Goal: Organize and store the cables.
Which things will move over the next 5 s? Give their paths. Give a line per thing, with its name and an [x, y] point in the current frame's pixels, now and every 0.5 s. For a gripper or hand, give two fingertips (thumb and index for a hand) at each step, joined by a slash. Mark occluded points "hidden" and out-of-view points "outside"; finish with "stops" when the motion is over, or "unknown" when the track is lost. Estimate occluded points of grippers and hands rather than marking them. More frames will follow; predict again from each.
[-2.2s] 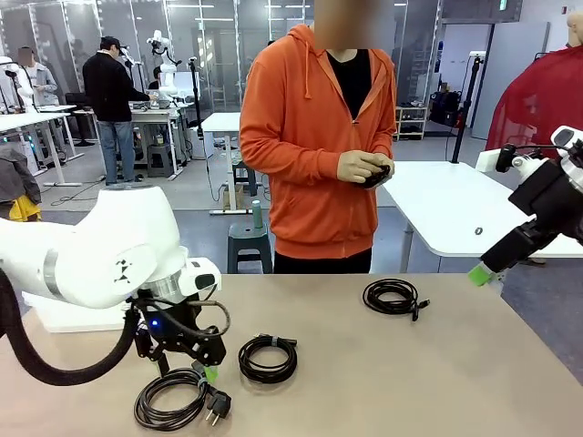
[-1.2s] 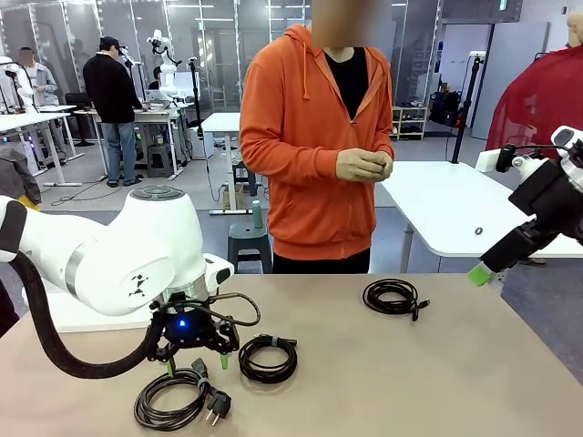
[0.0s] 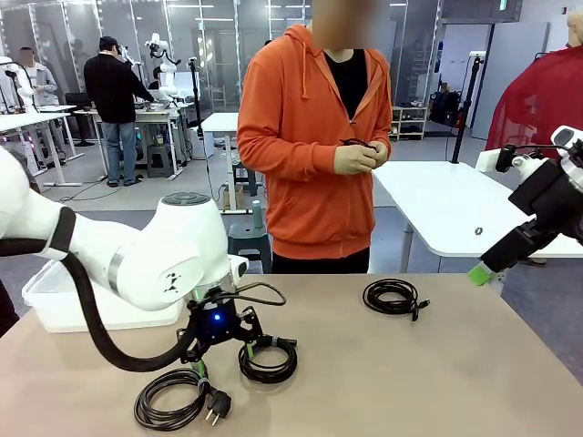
coiled black power cord: [179, 397] [179, 397] [179, 397] [179, 397] [179, 397] [179, 397] [179, 397] [175, 401] [174, 396] [176, 377] [179, 355]
loosely coiled black power cord: [361, 153] [362, 157] [363, 159] [363, 159] [363, 160] [364, 163] [359, 173] [352, 178] [353, 178] [360, 174] [367, 169]
hand on the left: [372, 149]/[377, 157] [369, 147]/[373, 153] [371, 147]/[378, 160] [372, 147]/[378, 159] [373, 148]/[380, 162] [373, 150]/[380, 167] [371, 155]/[374, 168] [370, 151]/[372, 163] [368, 162]/[371, 172] [371, 158]/[375, 168] [375, 151]/[380, 161]
hand on the right: [371, 146]/[372, 162] [371, 149]/[366, 165] [373, 150]/[368, 168] [374, 150]/[370, 168] [375, 151]/[371, 169] [377, 153]/[380, 174] [375, 163]/[372, 176] [372, 163]/[365, 178] [369, 163]/[366, 176] [372, 158]/[371, 170] [378, 151]/[378, 164]
robot's left gripper: [247, 351]/[204, 367] [258, 348]/[214, 361] [244, 360]/[197, 370] [241, 361]/[195, 371] [236, 370]/[191, 383] [231, 370]/[186, 383] [209, 387]/[203, 389] [206, 388]/[200, 390] [206, 383]/[197, 385] [204, 353]/[194, 353] [213, 340]/[204, 340]

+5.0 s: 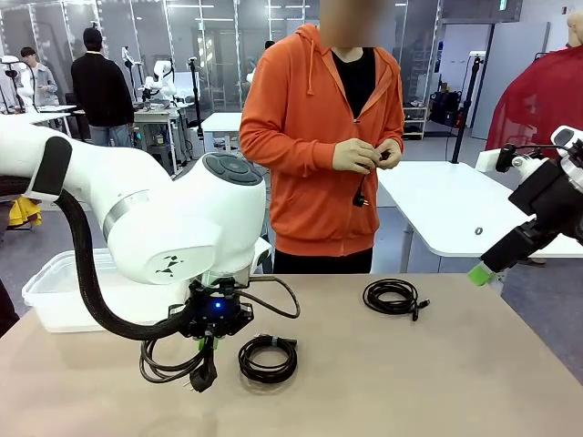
coiled black power cord: [179, 355] [175, 351] [151, 321] [86, 270] [68, 263] [49, 256] [46, 236] [66, 243] [76, 265] [89, 276] [99, 287]
loosely coiled black power cord: [367, 169] [367, 172] [368, 178] [367, 185] [355, 189] [343, 192] [324, 196] [312, 219] [306, 243] [287, 285] [276, 301]
hand on the left: [375, 151]/[380, 161] [378, 154]/[382, 165] [382, 163]/[384, 174] [377, 178]/[382, 188] [354, 183]/[356, 195] [332, 188]/[331, 202] [316, 193]/[318, 205] [309, 220]/[305, 229] [296, 244]/[293, 253] [271, 282]/[267, 293] [255, 302]/[255, 305]
hand on the right: [378, 151]/[378, 164] [383, 157]/[380, 169] [386, 166]/[383, 178] [385, 174]/[384, 186] [374, 179]/[368, 191] [363, 185]/[352, 196] [343, 192]/[331, 201] [328, 214]/[321, 224] [328, 230]/[324, 244] [337, 243]/[334, 258] [359, 242]/[356, 250]
robot's left gripper: [213, 340]/[204, 340] [211, 342]/[202, 342] [191, 311]/[181, 310] [117, 257]/[107, 255] [89, 248]/[79, 247] [90, 249]/[81, 247] [82, 229]/[73, 227] [94, 237]/[87, 236] [104, 261]/[98, 261] [112, 271]/[106, 271] [118, 284]/[108, 284]

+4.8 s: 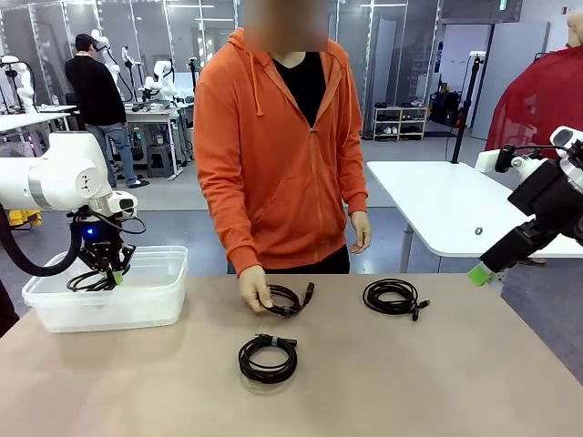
coiled black power cord: [95, 283] [105, 292] stops
loosely coiled black power cord: [285, 300] [261, 303] stops
coiled black USB cable: [393, 298] [393, 298] [393, 298] [393, 298] [393, 298] [393, 298] [393, 298] [393, 298] [393, 298] [386, 287] [373, 253]
hand on the left: [270, 304]/[261, 310] [234, 299]/[248, 298] [243, 294]/[243, 298] [251, 289]/[241, 297] [258, 284]/[249, 291] [265, 279]/[256, 286] [286, 275]/[281, 281] [326, 272]/[333, 277] [366, 269]/[384, 273] [371, 282]/[386, 283] [369, 244]/[374, 248]
hand on the right: [359, 243]/[353, 251] [360, 239]/[359, 248] [363, 244]/[362, 252] [366, 247]/[364, 255] [363, 241]/[361, 250] [360, 236]/[359, 244] [363, 233]/[362, 241] [374, 233]/[373, 241] [386, 232]/[384, 240] [394, 229]/[390, 237] [399, 239]/[389, 244]
robot's left gripper: [117, 281]/[110, 281] [124, 282]/[101, 282] [127, 277]/[97, 277] [128, 274]/[96, 274] [128, 275]/[96, 275] [128, 275]/[96, 275] [128, 275]/[96, 275] [128, 259]/[100, 254] [97, 264]/[78, 251] [109, 275]/[87, 258] [115, 271]/[92, 254]

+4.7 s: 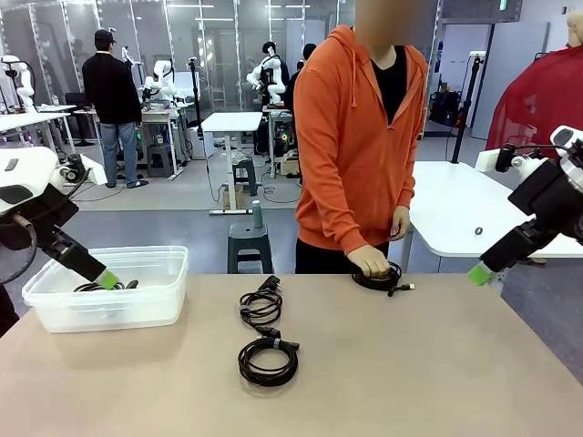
coiled black USB cable: [379, 277] [369, 237] [366, 219] [364, 207] [367, 197] [370, 189] stops
hand on the left: [367, 274]/[382, 275] [371, 224]/[370, 230] [369, 207]/[365, 214] [365, 198]/[361, 206] [363, 193]/[359, 201] [361, 190]/[358, 197] [364, 181]/[360, 191] [365, 188]/[358, 195] [365, 195]/[355, 199] [367, 194]/[359, 199] [369, 193]/[362, 199]
hand on the right: [394, 231]/[391, 239] [403, 243]/[388, 247] [392, 227]/[384, 232] [377, 202]/[380, 212] [375, 190]/[377, 201] [375, 183]/[374, 195] stops
robot's left gripper: [113, 280]/[91, 261] [116, 272]/[93, 255] [118, 273]/[95, 255] [170, 248]/[138, 246] [216, 243]/[178, 250] [224, 251]/[186, 260] [225, 266]/[187, 274] [236, 284]/[198, 291] [246, 284]/[211, 291] [258, 291]/[224, 297] [260, 297]/[226, 302]

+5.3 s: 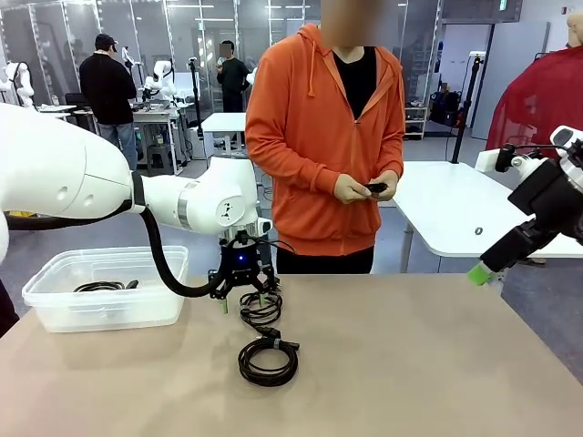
loosely coiled black power cord: [261, 307] [261, 307] [261, 307] [261, 307] [261, 308] [260, 303] [256, 296] [253, 292] [253, 295] [244, 268] [190, 230]
coiled black USB cable: [371, 188] [367, 189] [365, 184] [364, 181] [358, 164] [350, 161] [362, 159] [388, 162] [416, 174] [427, 182] [430, 180]
hand on the left: [370, 193]/[364, 198] [368, 202]/[363, 208] [373, 177]/[377, 185] [372, 177]/[372, 186] [367, 149]/[363, 157] [363, 145]/[357, 154] [378, 146]/[373, 156] [406, 152]/[405, 162] [438, 168]/[437, 176] [455, 193]/[457, 202] [470, 224]/[476, 225]
hand on the right: [371, 183]/[373, 196] [371, 177]/[376, 189] [376, 172]/[376, 187] [374, 173]/[371, 187] [377, 143]/[365, 156] [363, 137]/[358, 150] [374, 137]/[376, 149] [404, 144]/[408, 155] [430, 163]/[439, 172] [436, 172]/[446, 182] [438, 170]/[446, 179]
robot's left gripper: [259, 303]/[226, 307] [257, 307]/[225, 311] [249, 310]/[233, 312] [247, 310]/[238, 311] [245, 309]/[239, 310] [244, 307]/[239, 308] [241, 279]/[236, 279] [234, 285]/[228, 284] [236, 283]/[230, 283] [225, 249]/[219, 249] [174, 214]/[168, 213]

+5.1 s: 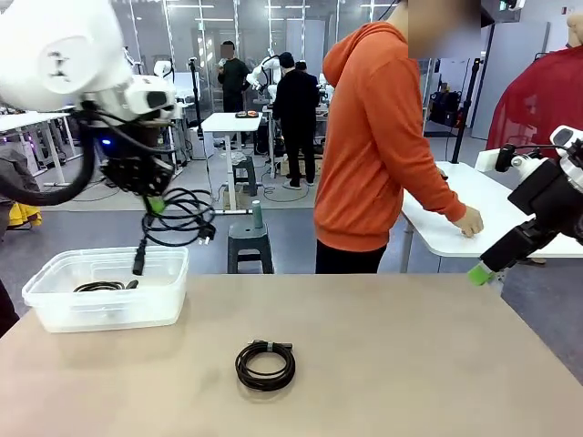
loosely coiled black power cord: [177, 222] [123, 222] [100, 223] [98, 226] [87, 236] [87, 249] [96, 262] [104, 273] [108, 277] stops
coiled black USB cable: [430, 179] [427, 188] [404, 192] [373, 194] [349, 193] [346, 186] [357, 177] [367, 170] [372, 171] stops
small grey cable tie: [478, 231] [449, 199] [415, 186] [383, 184] [357, 184] [354, 178] [366, 169] [377, 162] [383, 161] stops
hand on the left: [474, 230]/[480, 229] [447, 194]/[448, 201] [414, 178]/[413, 188] [381, 177]/[382, 186] [354, 174]/[357, 183] [352, 166]/[355, 177] [364, 156]/[369, 169] [376, 147]/[381, 161] [381, 145]/[387, 159] stops
hand on the right: [438, 169]/[445, 178] [440, 175]/[450, 185] [420, 178]/[427, 191] [390, 181]/[392, 198] [365, 180]/[364, 195] [362, 172]/[360, 186] [372, 160]/[371, 175] [382, 151]/[381, 166] [390, 149]/[387, 163] stops
robot's left gripper: [161, 208]/[156, 208] [97, 207]/[91, 208] [77, 211]/[72, 213] [80, 214]/[74, 215] [62, 224]/[57, 224] [77, 231]/[73, 232] [86, 248]/[82, 248] [87, 264]/[83, 265] [96, 253]/[72, 258] [89, 246]/[60, 251] [89, 244]/[54, 249]

